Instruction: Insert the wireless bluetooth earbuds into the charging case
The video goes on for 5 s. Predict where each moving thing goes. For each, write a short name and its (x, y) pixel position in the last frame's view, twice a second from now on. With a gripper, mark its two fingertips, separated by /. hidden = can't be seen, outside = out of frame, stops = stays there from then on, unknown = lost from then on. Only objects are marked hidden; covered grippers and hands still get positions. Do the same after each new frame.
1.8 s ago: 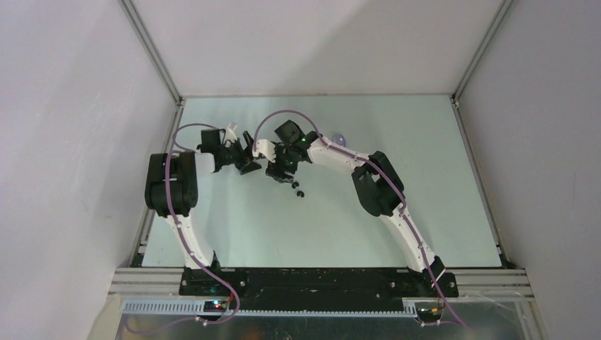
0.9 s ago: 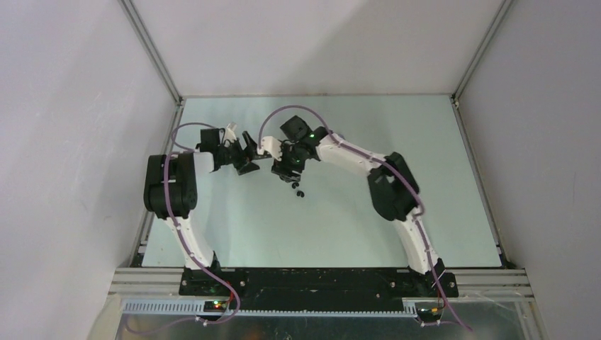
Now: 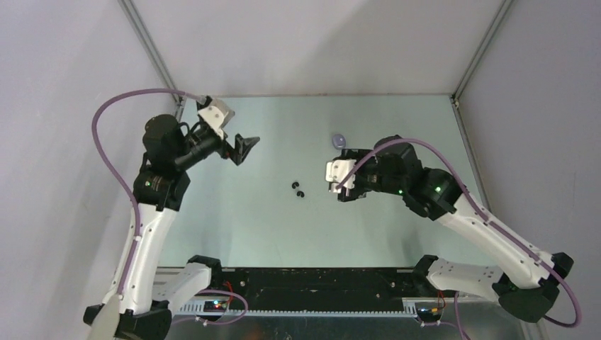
black charging case: hidden hidden (325, 188) (321, 190) (320, 190) (317, 189) (312, 174) (309, 159) (313, 161) (316, 162) (317, 164)
robot's left gripper: (237, 113)/(260, 136) (290, 158)/(297, 175) (312, 189)/(313, 199) (318, 193)/(318, 200) (320, 195)/(320, 201) (321, 196)/(321, 198) (317, 177)/(318, 181) (314, 160)/(315, 163) (318, 156)/(318, 160) (321, 160)/(321, 164) (323, 163)/(323, 167)
robot's right gripper: (338, 182)/(339, 158) (332, 192)/(329, 171) (327, 200)/(323, 180) (321, 206)/(316, 186) (320, 203)/(316, 184) (321, 204)/(317, 181) (327, 182)/(334, 149) (327, 176)/(329, 153) (322, 187)/(322, 165) (321, 181)/(319, 166) (320, 175)/(319, 170)

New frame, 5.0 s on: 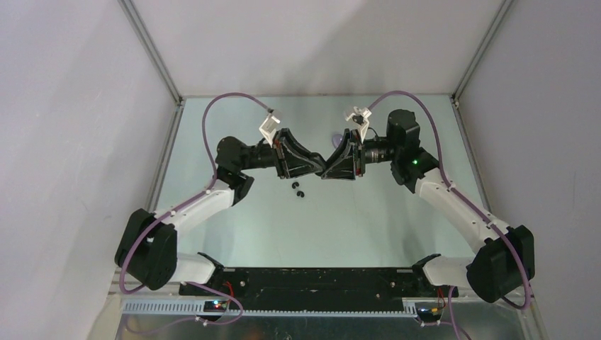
black charging case: (317, 164) (319, 166) (320, 169) (325, 173) (322, 176) (320, 179) (319, 182) (320, 183) stops
robot's left gripper: (323, 163)/(323, 167) (324, 161)/(323, 173) (324, 162)/(324, 178) (319, 175)/(317, 191) (322, 184)/(320, 196) (323, 186)/(321, 196) (322, 187)/(322, 193) (322, 186)/(322, 190) (325, 191)/(324, 195) stops
robot's right gripper: (320, 175)/(319, 170) (321, 176)/(320, 171) (324, 180)/(325, 174) (330, 182)/(330, 176) (327, 186)/(326, 180) (323, 191)/(322, 185) (322, 193)/(321, 187) (323, 198)/(321, 183) (320, 188)/(324, 165) (321, 184)/(326, 161) (330, 178)/(336, 153)

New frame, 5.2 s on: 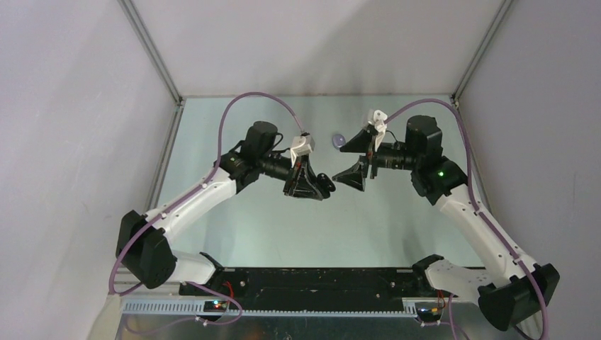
black charging case: (324, 185) (298, 170) (284, 183) (284, 184) (284, 186) (284, 187) (284, 187) (284, 187) (284, 187) (289, 176) (294, 157)
black earbud: hidden (295, 185) (295, 185) (295, 185) (295, 185) (295, 185) (296, 185) (299, 183) (303, 176) (314, 147) (313, 140)
robot's left gripper: (324, 192)/(323, 197) (292, 169)/(293, 173) (283, 188)/(284, 193) (284, 189)/(284, 194) (284, 190)/(284, 196) (284, 191)/(284, 197) (284, 191)/(284, 197) (284, 191)/(283, 197) (284, 191)/(284, 197) (290, 187)/(291, 192) (298, 161)/(299, 165)
robot's right gripper: (333, 176)/(340, 149) (325, 168)/(336, 150) (296, 157)/(302, 150) (289, 182)/(294, 176) (293, 178)/(295, 175) (295, 181)/(297, 178) (295, 185)/(296, 183) (296, 188)/(296, 186) (301, 177)/(302, 177) (325, 134)/(326, 133) (315, 137)/(315, 137)

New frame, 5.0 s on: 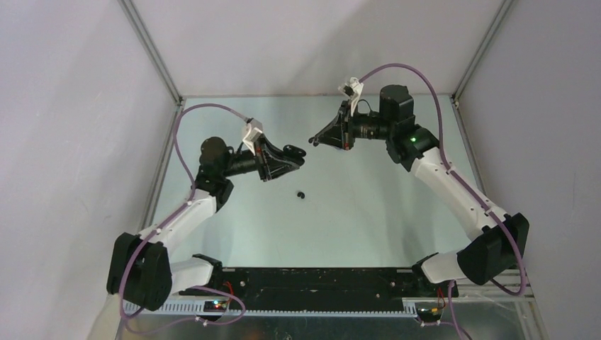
black charging case: (294, 156) (303, 162) (305, 165) (305, 166) (304, 168) (303, 168) (303, 172) (299, 178) (297, 186) stops
black earbud: (313, 141) (306, 159) (303, 163) (302, 163) (300, 165) (299, 169) hidden hidden hidden hidden hidden
robot's left gripper: (298, 161)/(299, 165) (307, 168)/(308, 172) (309, 171)/(310, 175) (310, 172)/(310, 177) (308, 174)/(308, 178) (308, 174)/(308, 179) (306, 178)/(307, 182) (301, 182)/(301, 188) (298, 190)/(297, 197) stops
robot's right gripper: (314, 138)/(315, 137) (304, 157)/(304, 156) (301, 161)/(302, 160) (301, 161)/(301, 161) (299, 162)/(299, 161) (297, 166)/(297, 163) (314, 164)/(314, 153) (317, 147)/(322, 138) (309, 184)/(314, 181) (303, 185)/(305, 183) (301, 192)/(305, 189)

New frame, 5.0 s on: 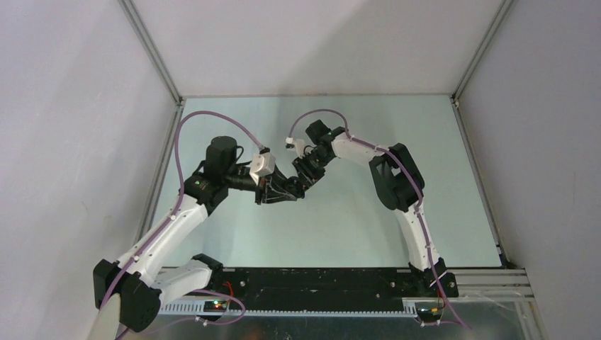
black charging case: (296, 187) (296, 187) (296, 188) (296, 189) (296, 190) (297, 191) (301, 188) (304, 183) stops
black earbud: (300, 194) (300, 194) (300, 194) hidden hidden (306, 193) (325, 151) (321, 162) (317, 181) (313, 187) (314, 181)
robot's left gripper: (298, 191)/(298, 197) (299, 191)/(298, 198) (299, 192)/(298, 198) (299, 193)/(298, 199) (299, 194)/(298, 201) (299, 195)/(298, 201) (303, 193)/(302, 199) (307, 188)/(307, 193) stops
robot's right gripper: (301, 192)/(305, 189) (300, 193)/(303, 190) (299, 193)/(302, 191) (299, 195)/(301, 193) (299, 196)/(300, 195) (303, 193)/(304, 193) (324, 149)/(324, 148) (324, 162)/(324, 159) (315, 181)/(315, 179) (311, 187)/(311, 185) (319, 178)/(319, 176)

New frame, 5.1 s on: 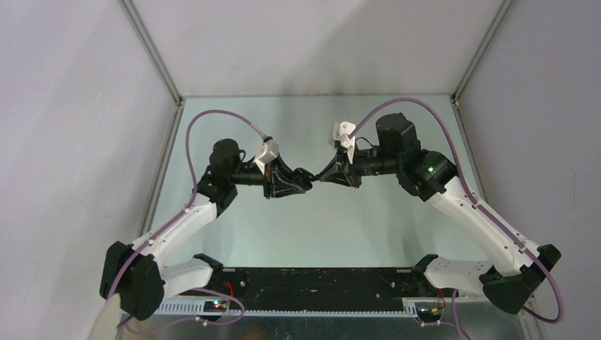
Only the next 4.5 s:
black earbud: (315, 178) (315, 178) (312, 184) (309, 189) (307, 192) (307, 194) (308, 193) (309, 188) (308, 191) (307, 194)
robot's right gripper: (319, 177)/(319, 176) (318, 176)/(319, 174) (312, 180)/(313, 178) (309, 188)/(309, 186) (306, 191)/(306, 189) (305, 193)/(305, 191) (308, 192)/(308, 190) (306, 188)/(307, 187) (308, 189)/(308, 188) (306, 195)/(306, 193)

